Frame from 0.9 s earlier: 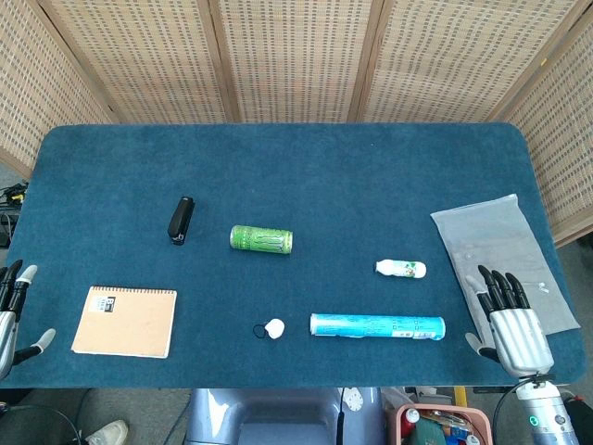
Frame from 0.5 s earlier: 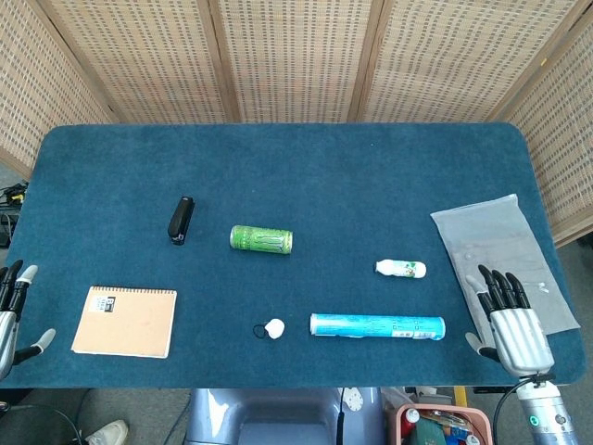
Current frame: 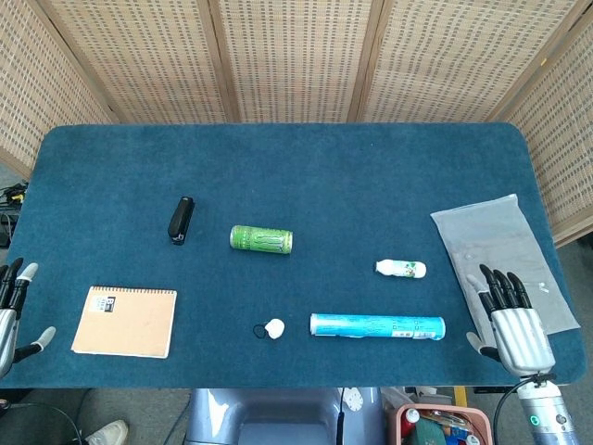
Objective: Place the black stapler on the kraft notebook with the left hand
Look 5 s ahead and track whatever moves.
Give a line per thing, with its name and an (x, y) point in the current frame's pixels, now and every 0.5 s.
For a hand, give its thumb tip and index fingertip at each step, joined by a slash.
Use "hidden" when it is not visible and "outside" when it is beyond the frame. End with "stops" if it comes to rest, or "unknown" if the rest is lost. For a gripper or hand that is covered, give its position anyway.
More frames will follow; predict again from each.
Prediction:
black stapler: (182, 220) (182, 220) (182, 220) (182, 220) (182, 220) (182, 220) (182, 220) (186, 221) (183, 219) (169, 254) (133, 308)
left robot hand: (53, 329)/(35, 265) (63, 311)/(53, 248) (93, 260)/(107, 203) (124, 233)/(150, 187) (148, 230)/(178, 191) (163, 233)/(192, 198) (171, 234)/(195, 204) (181, 233)/(199, 211) (179, 233)/(198, 212) (168, 266)/(185, 248) (135, 319)/(148, 300)
right robot hand: (469, 335)/(469, 276) (478, 329)/(482, 271) (493, 322)/(501, 265) (506, 319)/(519, 263) (515, 317)/(528, 263) (518, 317)/(531, 264) (519, 317)/(532, 264) (517, 316)/(530, 263) (514, 316)/(527, 261) (498, 321)/(508, 263) (490, 324)/(497, 266)

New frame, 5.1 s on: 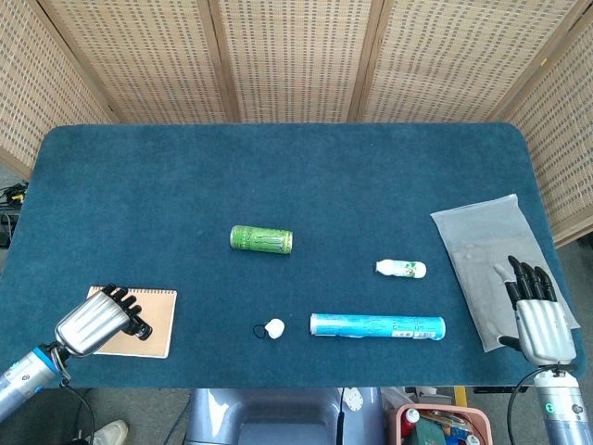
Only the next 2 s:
left robot hand: (127, 330)/(140, 311) (131, 334)/(144, 315) (135, 315)/(142, 296) (132, 302)/(137, 282) (94, 309)/(97, 265)

